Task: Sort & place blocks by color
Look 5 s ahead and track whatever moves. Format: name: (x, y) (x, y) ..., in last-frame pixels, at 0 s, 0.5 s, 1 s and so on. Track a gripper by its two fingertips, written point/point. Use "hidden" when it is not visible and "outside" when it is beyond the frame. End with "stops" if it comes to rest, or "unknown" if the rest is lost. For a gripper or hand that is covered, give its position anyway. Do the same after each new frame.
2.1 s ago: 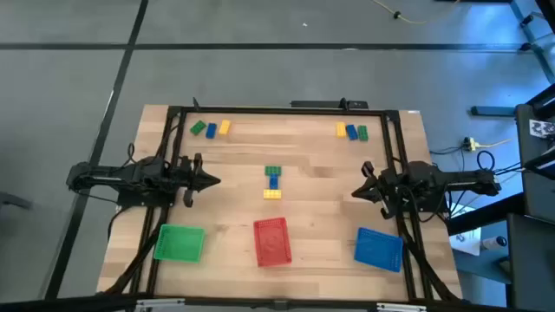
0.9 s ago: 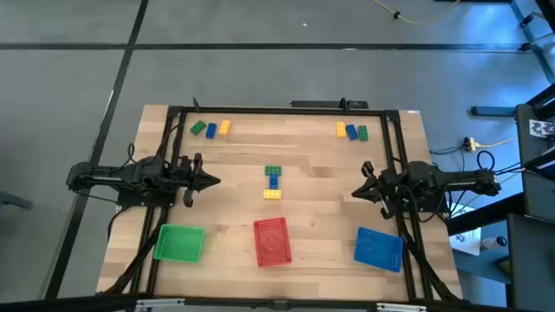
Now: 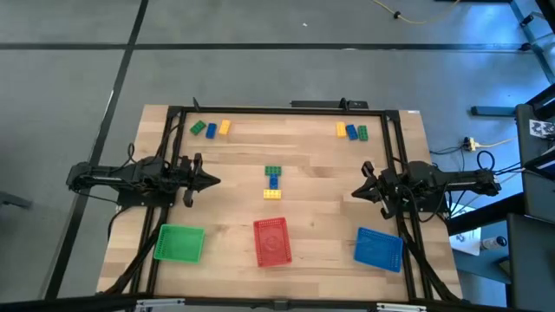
robot's left gripper: (221, 182)/(221, 182) (221, 182)/(221, 182) (221, 182)/(221, 182) (221, 182)/(221, 182) (221, 182)/(221, 182) (203, 149)/(203, 149) (216, 131)/(217, 136) (215, 127)/(217, 136) (215, 125)/(222, 131) (211, 133)/(221, 137) (205, 138)/(215, 139)

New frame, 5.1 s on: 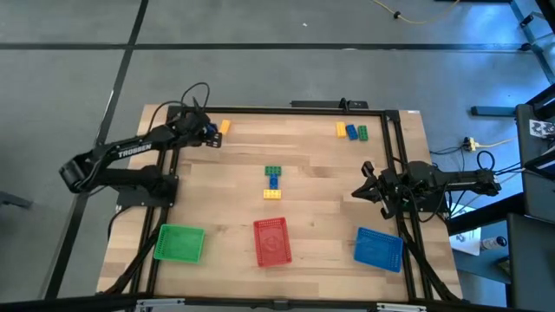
robot's left gripper: (203, 135)/(213, 137) (202, 134)/(211, 135) (206, 128)/(215, 130) (210, 125)/(219, 127) (214, 128)/(222, 130) (208, 129)/(217, 132) (207, 124)/(216, 127) (200, 121)/(213, 123) (201, 120)/(214, 123) (204, 121)/(219, 123) (200, 130)/(217, 133)

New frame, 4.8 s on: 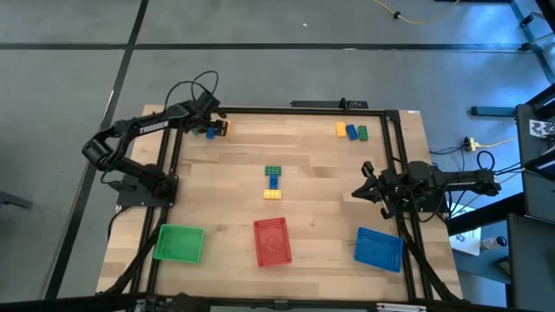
blue block: (211, 131) (212, 131) (213, 131) (213, 131) hidden hidden (218, 97) (226, 120) (234, 139) stops
robot's left gripper: (202, 125)/(218, 129) (203, 130)/(219, 131) (206, 134)/(221, 136) (206, 134)/(220, 136) (210, 134)/(216, 135) (209, 127)/(215, 128) (217, 102)/(221, 104) (227, 123)/(228, 128) (235, 142)/(235, 148) stops

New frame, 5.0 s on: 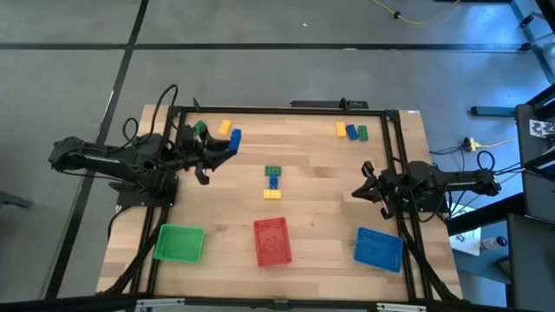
blue block: (235, 141) (258, 163) (270, 223) (271, 237) stops
robot's left gripper: (236, 144)/(236, 150) (257, 168)/(257, 174) (266, 220)/(265, 228) (268, 234)/(268, 242) (269, 232)/(270, 239) (269, 229)/(270, 238) (269, 229)/(270, 238) (271, 212)/(271, 221) (249, 150)/(249, 160) (228, 148)/(227, 157) (228, 148)/(227, 157)

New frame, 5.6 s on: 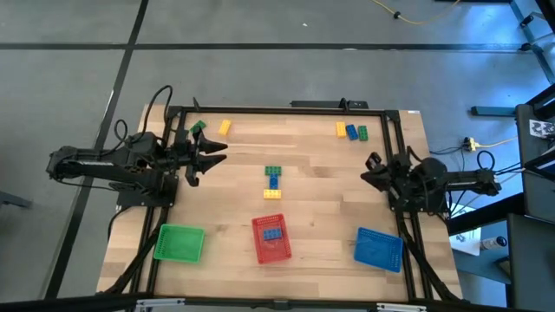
robot's right gripper: (361, 177)/(361, 176) (358, 159)/(357, 158) (350, 141)/(350, 140) (340, 149)/(340, 148) (340, 156)/(339, 148) (340, 159)/(339, 147) (340, 127)/(347, 119) (348, 110)/(360, 108) (352, 119)/(362, 116) (349, 124)/(358, 122) (348, 128)/(357, 126)

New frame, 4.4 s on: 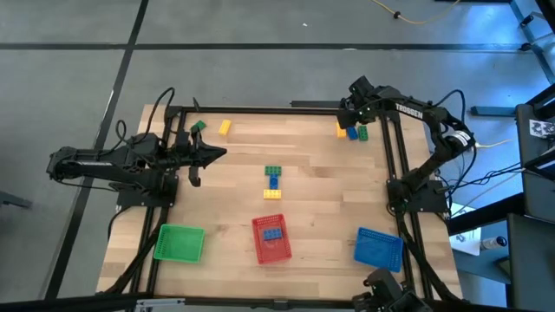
blue block: (351, 132) (351, 132) (351, 132) (352, 132) (352, 132) (352, 129) (354, 118) (355, 106) (343, 112) (325, 144) (322, 159)
robot's right gripper: (349, 124)/(359, 122) (348, 128)/(358, 127) (347, 129)/(357, 127) (347, 132)/(356, 129) (345, 134)/(354, 132) (346, 134)/(353, 133) (346, 131)/(353, 129) (351, 104)/(357, 102) (338, 111)/(343, 106) (322, 154)/(321, 146) (319, 167)/(317, 159)

